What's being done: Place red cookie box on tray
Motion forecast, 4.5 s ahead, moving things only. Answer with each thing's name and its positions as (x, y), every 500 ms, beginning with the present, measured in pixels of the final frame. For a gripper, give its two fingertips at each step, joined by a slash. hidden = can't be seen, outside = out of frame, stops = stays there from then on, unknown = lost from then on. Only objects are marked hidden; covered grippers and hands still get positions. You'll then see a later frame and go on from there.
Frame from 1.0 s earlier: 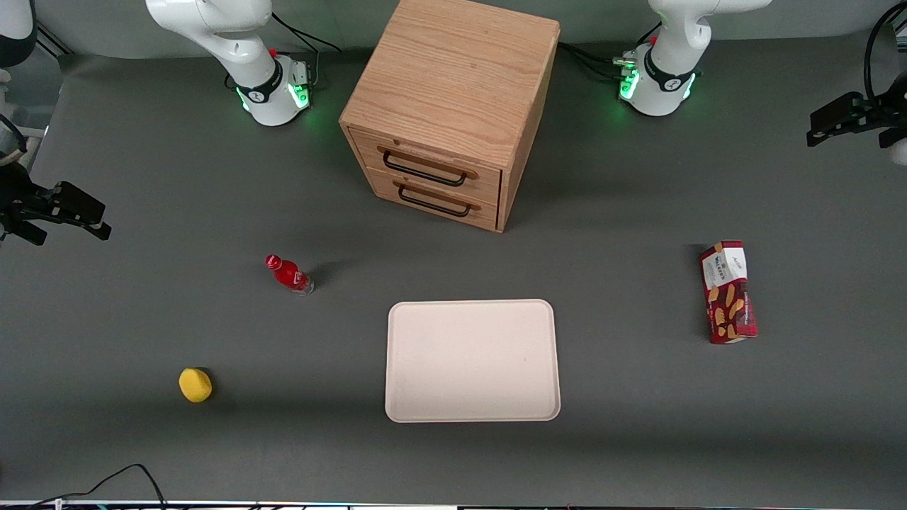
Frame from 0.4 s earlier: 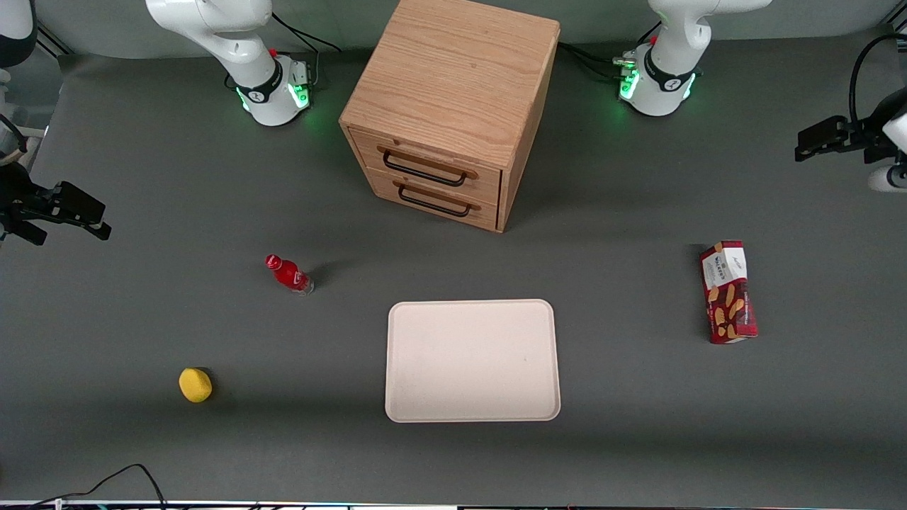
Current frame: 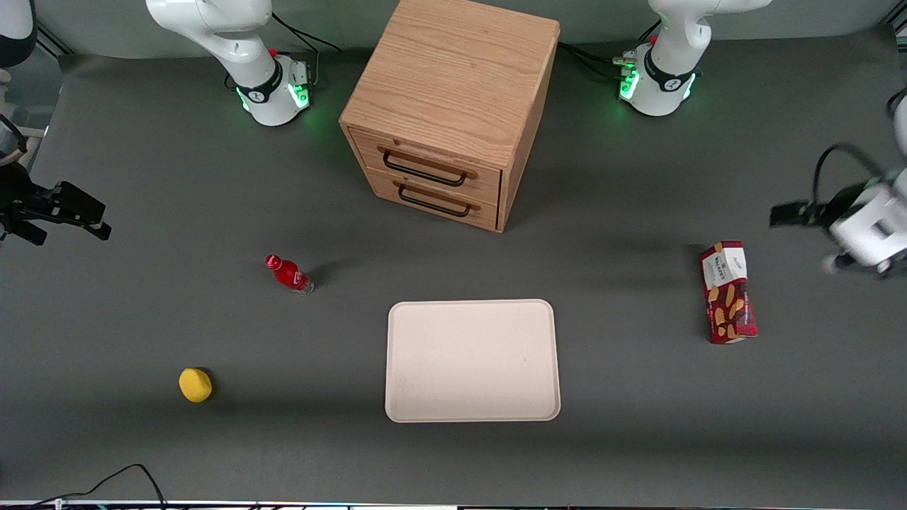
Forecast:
red cookie box: (728, 292) (728, 292) (729, 292) (735, 285) (750, 261) (618, 306) (556, 350) (544, 355) stops
gripper: (775, 219)/(830, 222) (730, 272)/(773, 282) (720, 283)/(743, 288) (738, 282)/(742, 283) (751, 253)/(757, 253) (606, 295)/(611, 294) (543, 349)/(547, 348) (539, 354)/(560, 351) (588, 318)/(634, 306) (741, 234)/(800, 229)

